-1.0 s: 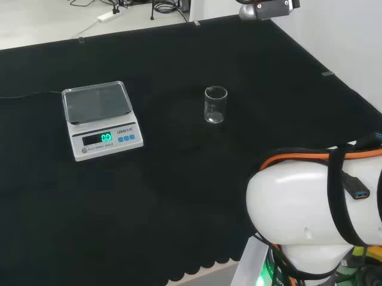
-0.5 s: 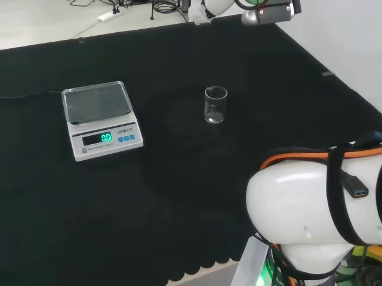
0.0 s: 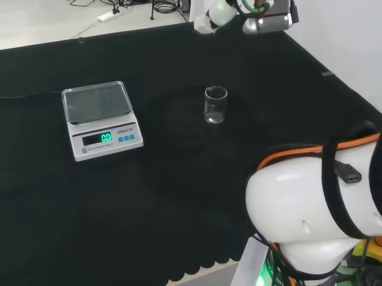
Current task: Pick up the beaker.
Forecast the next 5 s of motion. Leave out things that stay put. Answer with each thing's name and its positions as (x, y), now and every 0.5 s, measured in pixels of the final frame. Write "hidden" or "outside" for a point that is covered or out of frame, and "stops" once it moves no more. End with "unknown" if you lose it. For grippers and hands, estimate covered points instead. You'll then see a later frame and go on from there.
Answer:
robot's hand: (214, 0) (217, 25) (222, 46) (221, 61) (212, 73) (206, 78) (212, 84) (208, 88) (205, 95) (210, 99) (212, 104)

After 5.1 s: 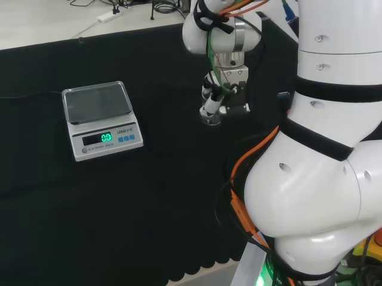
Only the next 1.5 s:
clear glass beaker: (213, 107) (211, 107) (209, 100) (206, 93)
robot's hand: (212, 105) (209, 105) (204, 99) (203, 93)

